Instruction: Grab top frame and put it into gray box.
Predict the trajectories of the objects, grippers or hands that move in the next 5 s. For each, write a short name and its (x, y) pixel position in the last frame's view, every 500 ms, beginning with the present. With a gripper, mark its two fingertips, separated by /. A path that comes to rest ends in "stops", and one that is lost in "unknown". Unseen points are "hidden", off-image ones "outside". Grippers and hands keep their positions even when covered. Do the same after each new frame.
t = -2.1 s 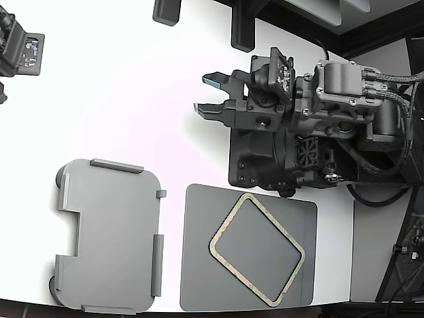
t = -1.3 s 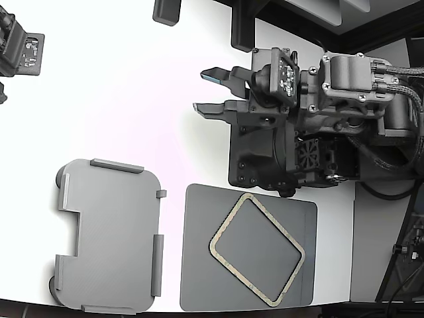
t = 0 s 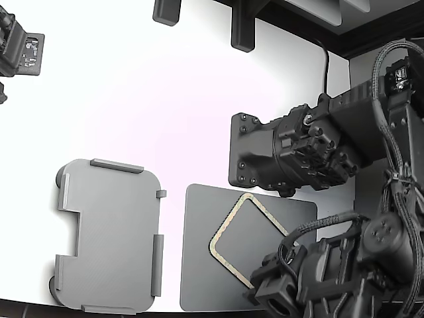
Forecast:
tan rectangular frame: (258, 250) (258, 250) (258, 250) (258, 250) (258, 250) (258, 251) (257, 251) (244, 262) (230, 272) (204, 279) (141, 256)
black two-finger gripper: (244, 295)/(254, 278) (249, 304)/(260, 287) (250, 302)/(260, 287) (250, 299)/(260, 287) (250, 298)/(258, 288) (249, 296)/(255, 289) (248, 295)/(252, 290) (231, 279)/(235, 280) (215, 263)/(218, 269) (194, 238)/(194, 248) (164, 217)/(160, 222)

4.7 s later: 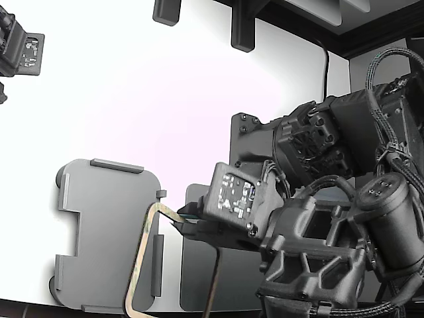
tan rectangular frame: (174, 274) (119, 244) (114, 245) (114, 240) (113, 239) (113, 237) stops
black two-finger gripper: (178, 213)/(174, 223) (155, 219)/(152, 222) (152, 225)/(148, 227) (152, 222)/(148, 225) (151, 221)/(147, 224) (151, 219)/(147, 222) (151, 217)/(147, 220) (150, 216)/(146, 220) stops

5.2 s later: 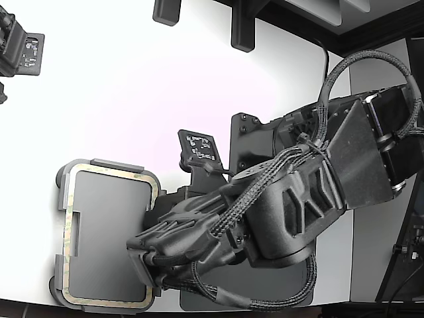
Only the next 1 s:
black two-finger gripper: (150, 216)/(142, 221) (130, 191)/(117, 193) (173, 81)/(159, 102)

